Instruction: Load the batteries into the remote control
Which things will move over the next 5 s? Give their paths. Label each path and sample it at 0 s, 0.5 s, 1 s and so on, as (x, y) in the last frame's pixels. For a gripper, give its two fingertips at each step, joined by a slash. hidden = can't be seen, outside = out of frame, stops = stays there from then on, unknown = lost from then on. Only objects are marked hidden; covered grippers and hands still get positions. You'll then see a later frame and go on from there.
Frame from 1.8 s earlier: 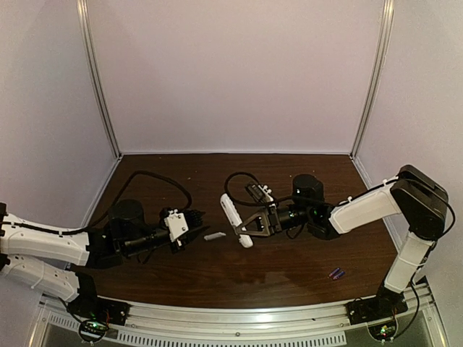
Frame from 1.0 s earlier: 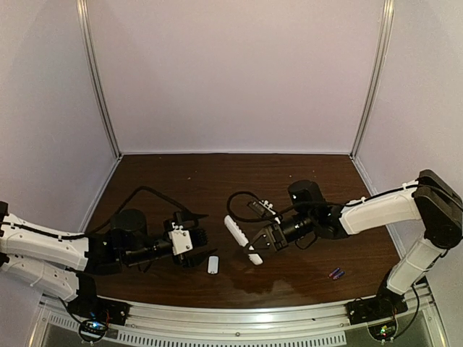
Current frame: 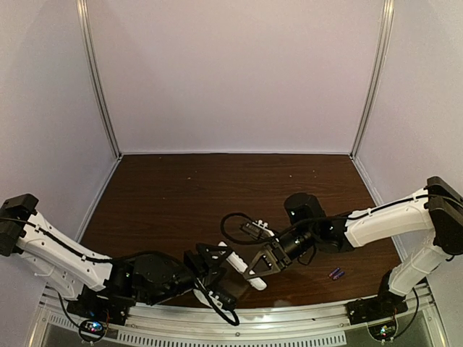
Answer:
white remote control: (242, 266) (239, 272) (238, 267) (241, 237) (250, 223) (259, 220) (261, 228) (259, 244) (253, 247) stops
robot's left gripper: (231, 249)/(225, 269) (233, 252)/(230, 261) (229, 254)/(226, 265) (227, 215)/(234, 234) (240, 219)/(247, 236) (248, 218)/(255, 235) (244, 214)/(256, 242) (223, 218)/(237, 244) (222, 220)/(236, 244) (221, 225)/(236, 248) (227, 217)/(242, 240)
robot's right gripper: (244, 277)/(245, 278) (241, 284)/(242, 285) (249, 239)/(250, 237) (278, 207)/(282, 199) (268, 220)/(275, 212) (267, 218)/(271, 215) (275, 210)/(278, 209) (263, 241)/(266, 241) (258, 237)/(263, 238) (263, 235)/(276, 235) (306, 220)/(323, 223)

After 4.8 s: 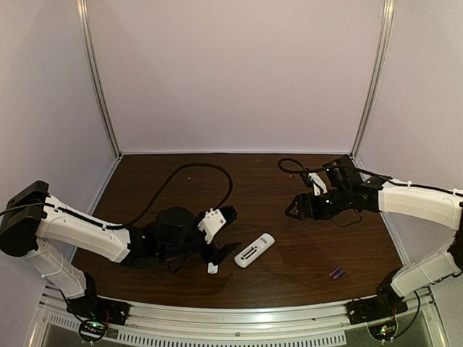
purple battery: (334, 272) (334, 272) (334, 272) (334, 272) (335, 273) (334, 273) (326, 270) (284, 260) (257, 260) (251, 261) (251, 261)
purple battery: (339, 275) (339, 275) (339, 275) (339, 275) (339, 275) (337, 275) (329, 271) (288, 261) (261, 261) (255, 262) (255, 262)
robot's left gripper: (225, 221)/(240, 243) (227, 216)/(243, 239) (225, 215)/(242, 238) (224, 213)/(241, 237) (222, 215)/(239, 239) (216, 214)/(234, 237) (207, 204)/(226, 228) (189, 195)/(211, 216) (170, 193)/(194, 209) (175, 196)/(201, 216) (204, 201)/(223, 227)
robot's right gripper: (286, 213)/(303, 214) (332, 239)/(350, 245) (337, 265)/(355, 272) (331, 267)/(348, 278) (328, 268)/(342, 279) (331, 273)/(341, 280) (324, 270)/(331, 273) (288, 261)/(294, 262) (248, 263)/(258, 265) (246, 256)/(259, 258) (276, 206)/(305, 211)

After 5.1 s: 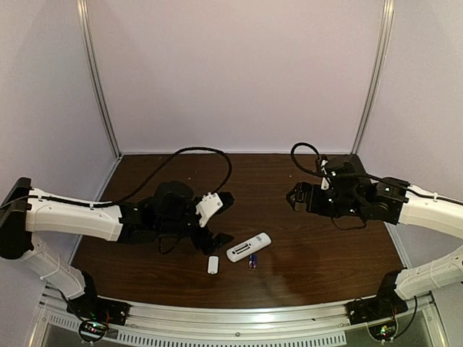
white remote control: (249, 247) (249, 247) (249, 247) (246, 236) (257, 184) (271, 190) (276, 193) (285, 197) (296, 201) (305, 204) (305, 204)
robot's left gripper: (218, 212)/(232, 238) (234, 242)/(242, 263) (238, 243)/(245, 258) (236, 233)/(243, 243) (244, 187)/(253, 199) (260, 190)/(268, 206) (261, 192)/(270, 208) (233, 194)/(245, 213) (238, 240)/(245, 249) (249, 249)/(255, 257) (249, 252)/(255, 261)
robot's right gripper: (287, 197)/(314, 203) (292, 194)/(316, 197) (298, 198)/(323, 202) (307, 187)/(330, 192) (287, 188)/(303, 194) (279, 182)/(286, 189) (280, 186)/(282, 188) (294, 186)/(296, 187) (305, 193)/(308, 193) (308, 197)/(311, 197) (309, 197)/(312, 197)

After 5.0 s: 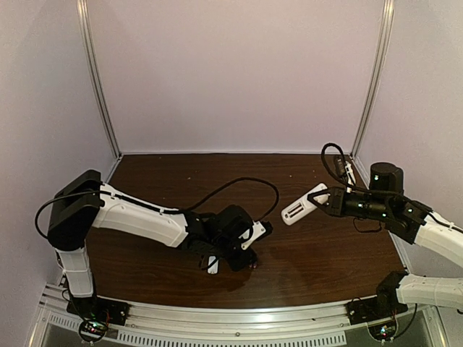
white remote control: (305, 204) (306, 204) (304, 206) (303, 207) (300, 208) (293, 210) (285, 214) (283, 211) (281, 212) stops
purple battery: (251, 261) (251, 261) hidden hidden (244, 235) (260, 216) (273, 211) (276, 211) (275, 212) (274, 214) (273, 217)
robot's left gripper: (249, 252)/(256, 261) (248, 253)/(254, 262) (245, 256)/(251, 264) (242, 254)/(244, 256) (239, 232)/(241, 234) (256, 210)/(257, 213) (272, 212)/(273, 215) (276, 215)/(277, 218) (275, 213)/(276, 216) (273, 216)/(274, 219) (271, 216)/(273, 222)
robot's right gripper: (309, 197)/(312, 197) (309, 197)/(312, 197) (310, 196)/(312, 197) (309, 199)/(312, 199) (305, 201)/(306, 202) (299, 205)/(299, 208) (292, 206)/(292, 208) (289, 201)/(289, 204) (287, 205)/(287, 207) stops

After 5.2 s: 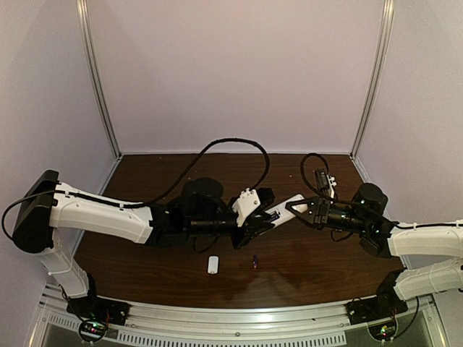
white remote control: (280, 215) (279, 217) (279, 218) (280, 218) (281, 213) (274, 217) (263, 232) (256, 240) stops
purple battery: (272, 218) (271, 220) (270, 223) (270, 224) (271, 218) (266, 223) (256, 241) (249, 249) stops
robot's left gripper: (270, 217)/(273, 226) (267, 213)/(272, 226) (268, 207)/(273, 218) (275, 208)/(278, 216) (273, 206)/(278, 214) (255, 213)/(255, 226) (255, 226)/(253, 236) (257, 238)/(255, 245) (257, 244)/(254, 250) (256, 246)/(255, 250) (258, 247)/(257, 251)
robot's right gripper: (286, 206)/(286, 208) (286, 208)/(286, 210) (286, 209)/(286, 211) (286, 210)/(286, 212) (289, 206)/(290, 207) (280, 209)/(281, 210) (266, 226)/(267, 227) (259, 230)/(260, 231) stops

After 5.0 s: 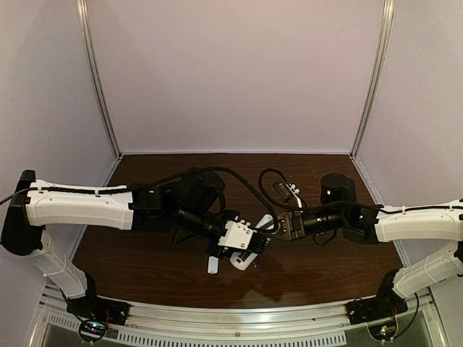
white remote control: (254, 242) (257, 241) (258, 235) (259, 230) (261, 223) (263, 219) (263, 220) (263, 220) (264, 220) (277, 215) (295, 207)
purple battery: (247, 252) (249, 252) hidden hidden (254, 233) (255, 231) (255, 232) (255, 232) (257, 231) (269, 226) (287, 216)
robot's left gripper: (258, 248)/(257, 251) (260, 247)/(259, 250) (260, 244)/(258, 248) (254, 245)/(251, 253) (241, 210)/(239, 238) (242, 220)/(243, 242) (250, 223)/(251, 240) (252, 225)/(253, 237) (252, 221)/(255, 237) (229, 179)/(239, 202) (224, 236)/(234, 248)
robot's right gripper: (258, 231)/(259, 232) (261, 229)/(261, 230) (262, 224)/(262, 225) (263, 221)/(263, 221) (266, 215)/(266, 215) (267, 211)/(268, 209) (266, 214)/(267, 212) (266, 214)/(267, 212) (266, 213)/(267, 211) (282, 210)/(284, 209) (304, 199)/(306, 198)

